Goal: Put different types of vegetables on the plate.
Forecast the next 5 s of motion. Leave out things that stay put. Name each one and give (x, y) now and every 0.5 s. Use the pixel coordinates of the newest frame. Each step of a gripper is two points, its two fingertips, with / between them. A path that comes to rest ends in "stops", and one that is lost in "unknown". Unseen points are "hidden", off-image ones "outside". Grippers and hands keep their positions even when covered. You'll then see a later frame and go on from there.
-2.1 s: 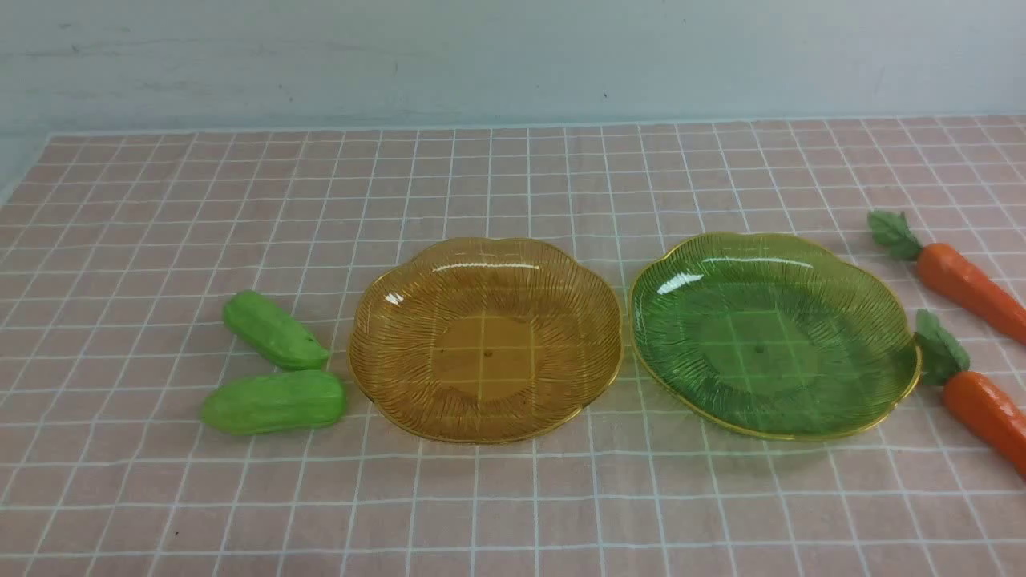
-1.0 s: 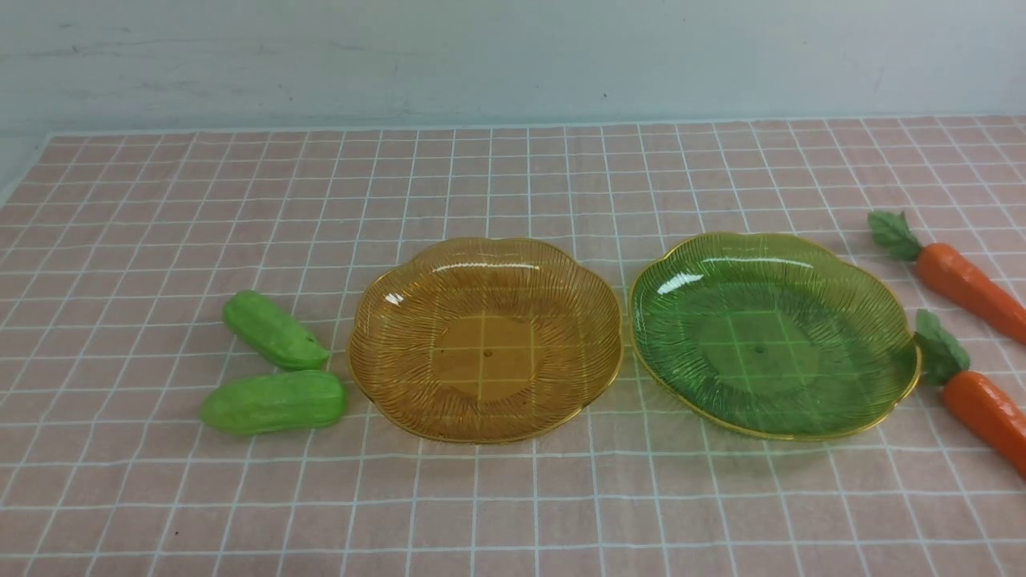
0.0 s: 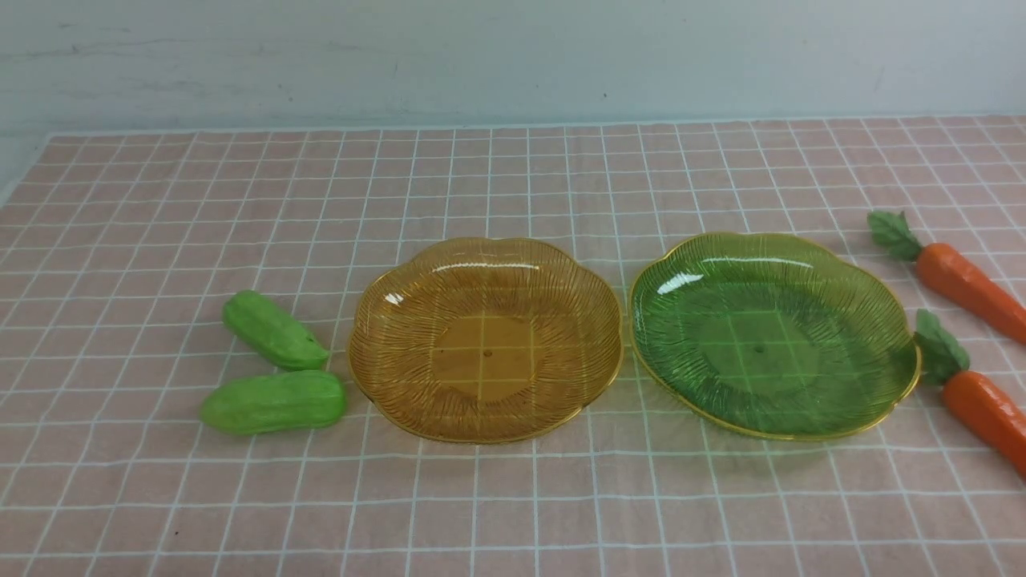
orange carrot with leaves: (980, 401) (980, 401) (980, 401) (981, 401) (991, 404) (944, 285) (775, 313) (759, 338) stops
robot's left gripper: outside (149, 499)/(149, 499) (172, 575)/(172, 575) (173, 562)/(175, 561) (172, 563)/(175, 562) outside stops
robot's right gripper: outside outside outside (990, 428)/outside (988, 454)/outside (857, 292)/(894, 295) (779, 297)/(847, 288) (965, 315)/outside (1010, 271)/(1011, 271) (972, 273)/(1012, 271) (967, 314)/(994, 312)

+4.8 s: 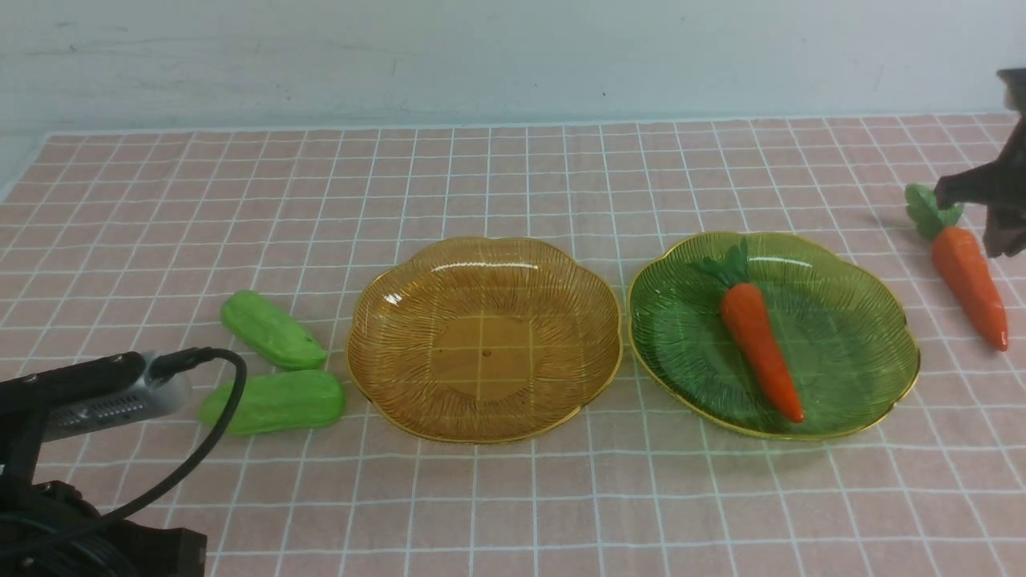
orange carrot with leaves: (962, 266) (962, 266) (901, 291) (841, 315) (792, 335) stops
green gourd: (274, 402) (274, 402) (274, 402) (274, 402) (274, 402) (274, 402) (276, 403) (308, 389) (428, 314) (449, 339) (462, 354)
robot's left gripper: outside outside (132, 498)/(204, 482) (214, 374)/(274, 335) (246, 375)/(285, 415) (273, 356)/(307, 397) (303, 292)/(332, 299) (338, 286)/(395, 244) (199, 305)/(240, 260) (261, 337)/(286, 304) (285, 270)/(316, 256)
robot's right gripper: (947, 318)/(1005, 313) (882, 240)/(908, 245) (772, 342)/(843, 339) (815, 293)/(895, 288) (815, 294)/(895, 289) (801, 295)/(878, 289) (796, 297)/(872, 291) (791, 296)/(867, 292) (787, 296)/(863, 292) (786, 298)/(860, 290) (785, 297)/(854, 291)

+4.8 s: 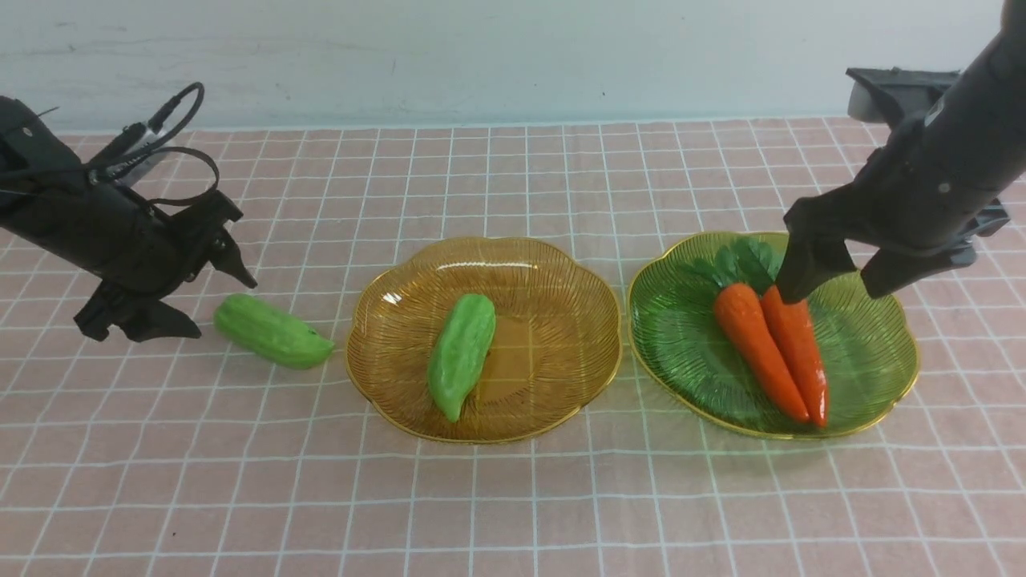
green gourd: (273, 332) (301, 322) (330, 312) (406, 330) stops
robot's left gripper: (268, 273)/(295, 253) (371, 301)/(407, 306) (374, 256)/(431, 265) (370, 229)/(427, 236) (397, 238)/(397, 238) (366, 125)/(366, 125) (173, 239)/(173, 239) (105, 444)/(105, 444) (114, 480)/(114, 480) outside outside
robot's right gripper: (786, 298)/(859, 290) (815, 292)/(833, 290) outside outside outside outside stops

